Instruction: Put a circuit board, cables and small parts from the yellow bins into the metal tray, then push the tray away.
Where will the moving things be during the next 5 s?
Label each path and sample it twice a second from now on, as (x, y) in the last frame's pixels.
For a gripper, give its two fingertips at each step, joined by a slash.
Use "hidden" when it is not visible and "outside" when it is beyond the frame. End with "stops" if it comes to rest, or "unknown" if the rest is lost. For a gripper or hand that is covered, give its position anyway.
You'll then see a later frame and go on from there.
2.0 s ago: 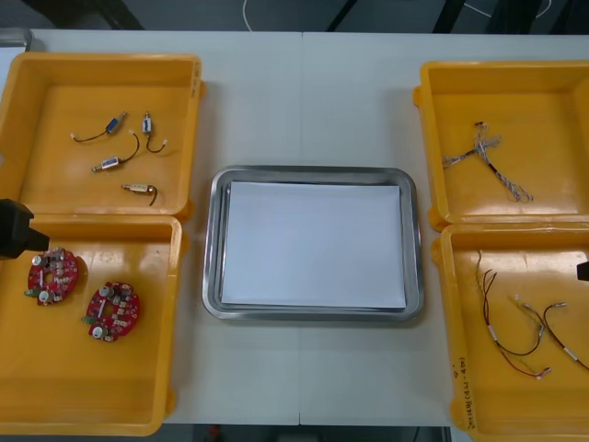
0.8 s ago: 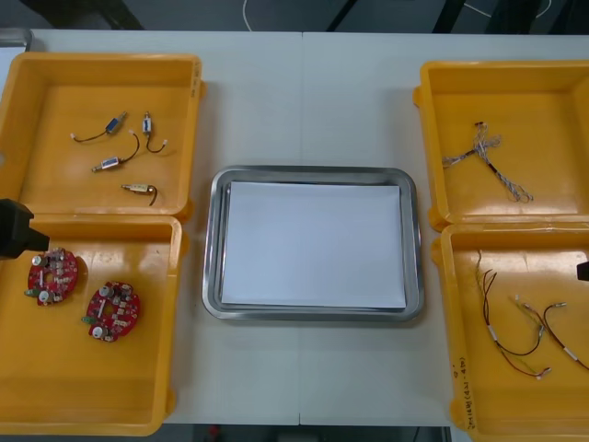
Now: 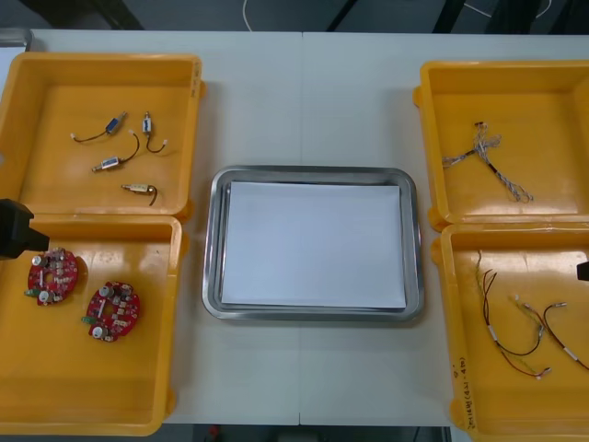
robot's left gripper: (45, 246)/(11, 250) (45, 246)/(11, 250) (45, 246)/(11, 250) (45, 246)/(11, 250) (42, 256)/(8, 260) (46, 247)/(13, 253) (43, 261)/(13, 269) (47, 272)/(18, 280) (64, 282)/(37, 290) (66, 288)/(39, 296) (72, 287)/(46, 296)
robot's right gripper: (579, 274)/outside (579, 274)/outside (579, 274)/outside (579, 274)/outside (581, 273)/outside (587, 302)/outside outside outside (575, 345)/outside (570, 356)/outside (559, 364)/(584, 353)

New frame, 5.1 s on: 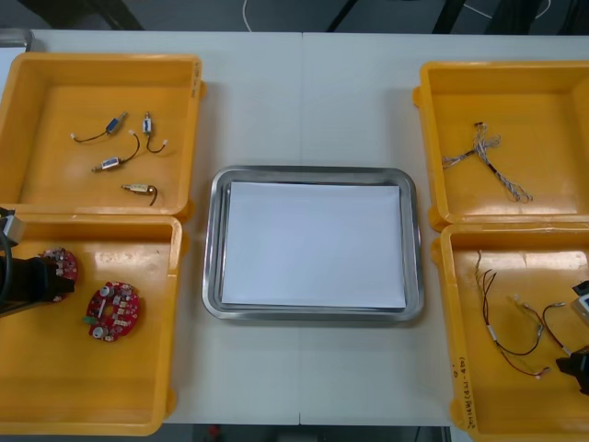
red round circuit board: (52, 275) (58, 273) (58, 273) (54, 256) (77, 244) (140, 244) (204, 243) (247, 246) (260, 255) stops
red, black and yellow cable: (565, 346) (567, 345) (566, 348) (578, 327) (587, 300) (585, 273) (584, 245) (579, 242) (565, 253) (550, 254) (537, 250)
robot's left gripper: (72, 288)/(46, 296) (62, 291)/(55, 294) (62, 292)/(55, 294) (38, 286)/(29, 287) (69, 258)/(59, 257) (158, 255)/(148, 256) (208, 264)/(199, 263) (248, 266)/(240, 265) (259, 278)/(251, 277) (271, 279)/(243, 275) (264, 265)/(232, 262)
robot's right gripper: (558, 363)/(584, 351) (567, 357)/(572, 355) (564, 361)/(564, 361) outside outside outside outside outside (572, 269)/(573, 268) (563, 270)/(564, 269) (555, 267)/(556, 266)

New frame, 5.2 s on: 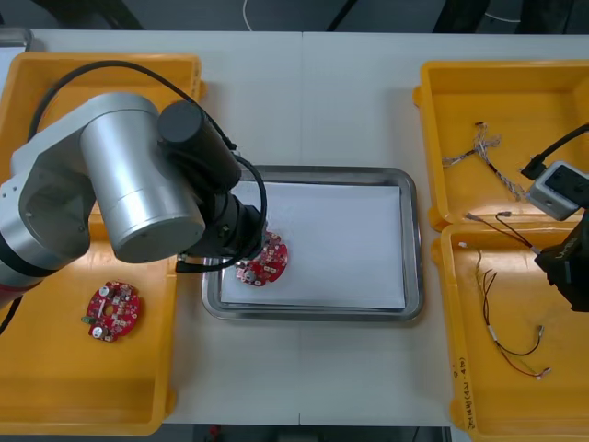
red, black and yellow cable: (532, 249) (469, 244) (435, 251) (401, 258) (366, 264) (360, 265) (355, 267) stops
robot's left gripper: (255, 248)/(224, 246) (195, 205)/(162, 210) (123, 172)/(91, 173) (102, 158)/(72, 157) (100, 149)/(73, 145) (99, 143)/(73, 136) (122, 163)/(98, 155) (131, 167)/(108, 158) (128, 165)/(105, 157) (124, 166)/(102, 156) (118, 163)/(112, 160)
robot's right gripper: (540, 262)/(541, 261) (481, 255)/(481, 254) (420, 248)/(421, 247) (374, 249)/(374, 248) (367, 268)/(367, 267) (362, 270)/(362, 269) (354, 267)/(354, 266) (355, 275)/(355, 274) (357, 294)/(359, 264) (358, 296)/(360, 265) (358, 285)/(360, 254)

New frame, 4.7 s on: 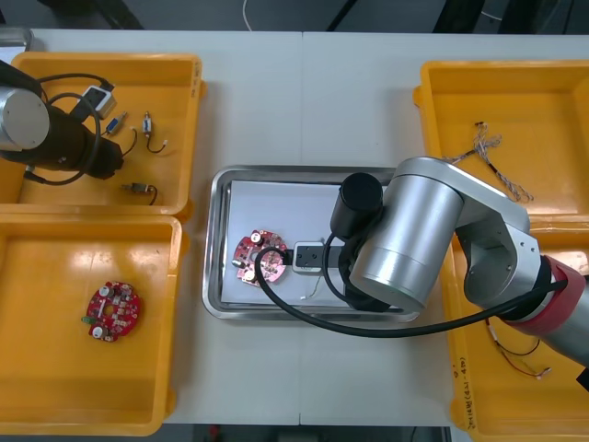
small silver and blue solenoid: (113, 157) (111, 155) (104, 150) (100, 143) (116, 137) hidden hidden hidden hidden (242, 196) (241, 196)
robot's left gripper: (121, 165)/(106, 158) (120, 163)/(114, 161) (111, 161)/(105, 158) (103, 152)/(96, 149) (116, 145)/(108, 143) (172, 155)/(163, 154) (220, 189)/(211, 187) (244, 199)/(236, 197) (252, 204)/(245, 202) (251, 205)/(244, 203) (260, 206)/(233, 199)
robot's right gripper: (358, 290)/(360, 260) (358, 285)/(359, 253) (364, 275)/(368, 243) (369, 229)/(379, 196) (425, 174)/(443, 141) (492, 136)/(518, 111) (542, 136)/(573, 117) (543, 157)/(571, 143) (536, 148)/(562, 135) (520, 142)/(543, 128) (514, 156)/(537, 143)

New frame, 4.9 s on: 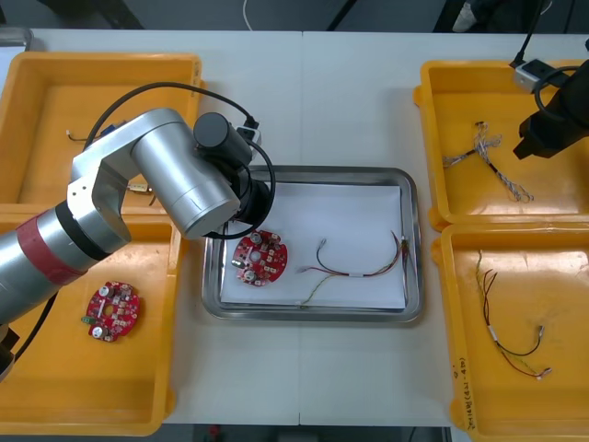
white twisted cable bundle: (498, 167) (498, 167) (498, 167) (498, 167) (498, 167) (498, 168) (503, 163) (532, 140) (539, 99) (489, 93) (428, 124)
robot's left gripper: (260, 206)/(233, 199) (263, 202)/(236, 195) (239, 174)/(209, 170) (157, 142)/(125, 141) (121, 134)/(93, 129) (103, 128)/(79, 116) (101, 122)/(77, 114) (124, 125)/(100, 119) (121, 135)/(99, 125) (121, 133)/(105, 126) (118, 136)/(111, 133)
robot's right gripper: (516, 156)/(539, 143) (505, 156)/(527, 143) (493, 174)/(514, 162) (488, 183)/(508, 172) (483, 183)/(504, 172) (493, 179)/(496, 177) (496, 171)/(496, 170) (534, 160)/(535, 160) (555, 102)/(555, 101) (490, 95)/(490, 94) (430, 126)/(430, 125)

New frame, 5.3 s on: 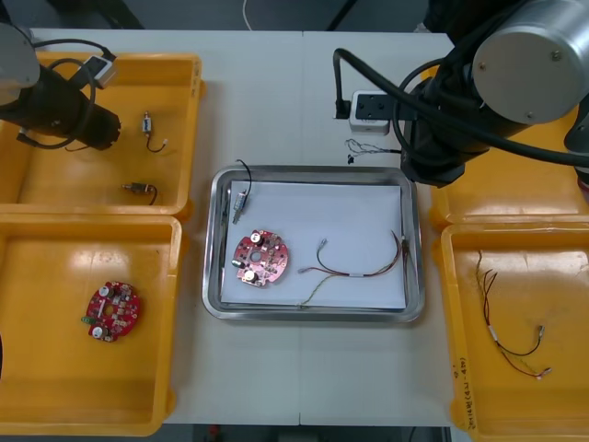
small blue solenoid: (98, 138) (89, 126) (92, 116) (100, 131) (105, 138) (111, 144) (114, 148) (115, 147) (122, 149) hidden hidden
white twisted cable bundle: (403, 153) (390, 187) (371, 195) (363, 202) (360, 202) (356, 201) (352, 200) stops
robot's left gripper: (118, 138)/(111, 134) (110, 131)/(103, 127) (118, 117)/(111, 111) (125, 130)/(117, 126) (135, 133)/(125, 131) (135, 143)/(125, 140) (136, 142)/(126, 139) (137, 141)/(127, 139) (143, 142)/(133, 139) (179, 159)/(169, 157) (239, 184)/(229, 182)
robot's right gripper: (405, 157)/(405, 156) (390, 192)/(390, 192) (367, 195)/(367, 194) (364, 203)/(364, 202) (362, 205)/(362, 205) (360, 220)/(361, 196) (359, 220)/(361, 192) (361, 215)/(362, 187) (373, 215)/(375, 185) (415, 186)/(428, 157) (493, 186)/(514, 160)

